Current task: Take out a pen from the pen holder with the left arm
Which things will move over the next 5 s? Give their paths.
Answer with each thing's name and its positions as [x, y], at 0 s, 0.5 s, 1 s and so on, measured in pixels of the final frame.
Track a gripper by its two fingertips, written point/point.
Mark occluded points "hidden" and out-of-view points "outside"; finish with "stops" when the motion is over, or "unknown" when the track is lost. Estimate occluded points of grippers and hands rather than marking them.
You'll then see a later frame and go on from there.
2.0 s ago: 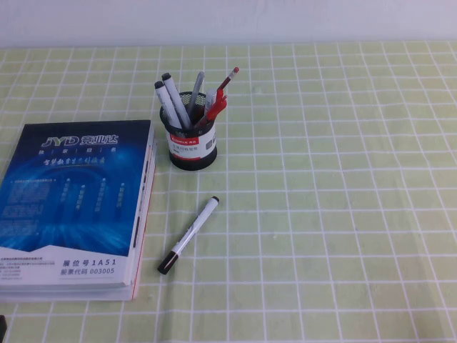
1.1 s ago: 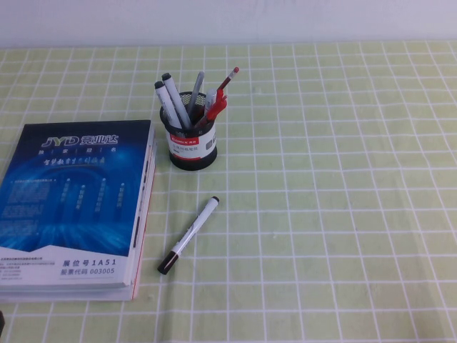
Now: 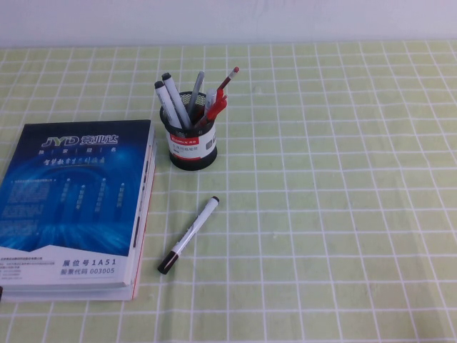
robot's left gripper: outside [4, 211]/[4, 211] [28, 216]/[28, 216] [49, 155]/[49, 155] [109, 114]/[109, 114] [138, 121]/[156, 119] [154, 99]/[170, 96] [152, 94]/[168, 91] [156, 89]/[170, 87] [163, 90]/[172, 89] [167, 90]/[172, 89]

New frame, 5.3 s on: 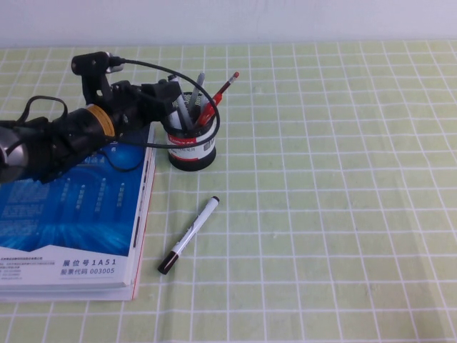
white marker with black cap: [175, 119] [170, 100] [153, 70] [166, 71] [188, 110] [192, 101] [162, 180] [159, 239] [192, 235] [199, 239] [199, 240]
robot's left gripper: [170, 89]/[175, 89] [166, 62]/[172, 62] [155, 21]/[162, 23] [164, 1]/[172, 3] [195, 54]/[204, 57] [190, 49]/[199, 51] [162, 139]/[171, 144] [184, 190]/[192, 194] [229, 196]/[236, 200] [229, 209]/[235, 213] [222, 214]/[228, 218]

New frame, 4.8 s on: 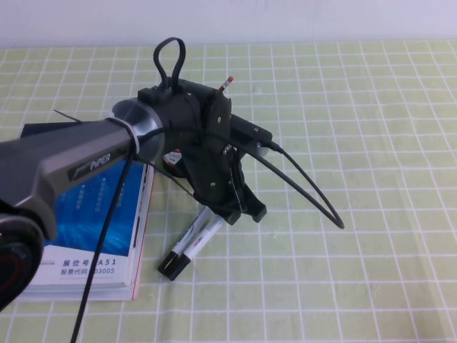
robot's left gripper: [228, 214]/[234, 218] [222, 210]/[228, 214] [222, 205]/[236, 215] [206, 191]/[207, 192] [157, 217]/[157, 217] [145, 236]/[146, 236] [60, 236]/[60, 236] outside outside outside outside

